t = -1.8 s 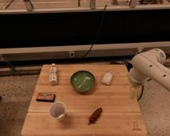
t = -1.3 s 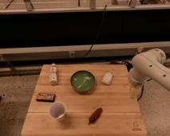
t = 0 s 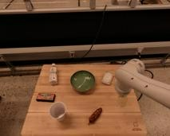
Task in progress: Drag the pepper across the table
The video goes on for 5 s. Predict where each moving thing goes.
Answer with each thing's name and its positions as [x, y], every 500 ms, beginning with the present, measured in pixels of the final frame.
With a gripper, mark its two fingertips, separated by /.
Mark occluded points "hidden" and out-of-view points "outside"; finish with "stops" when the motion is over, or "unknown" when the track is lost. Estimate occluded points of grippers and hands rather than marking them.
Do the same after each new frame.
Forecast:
robot's right gripper: [122, 106]/[114, 87] [118, 109]/[108, 91] [116, 111]/[104, 94] [114, 113]/[101, 97] [112, 114]/[98, 99] [110, 116]/[96, 101] [110, 117]/[95, 103] [110, 118]/[94, 105] [109, 120]/[94, 107] [109, 121]/[93, 108] [108, 122]/[93, 110]

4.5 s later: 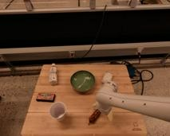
dark red pepper: [95, 116] [95, 116] [95, 116] [95, 116] [95, 116] [95, 116] [95, 116] [96, 118] stops
robot's right gripper: [109, 121]/[93, 108] [108, 122]/[93, 110] [108, 123]/[92, 111] [107, 124]/[91, 112] [106, 125]/[90, 112] [106, 126]/[90, 113] [104, 125]/[90, 115] [98, 123]/[94, 120] [96, 122]/[95, 121] stops

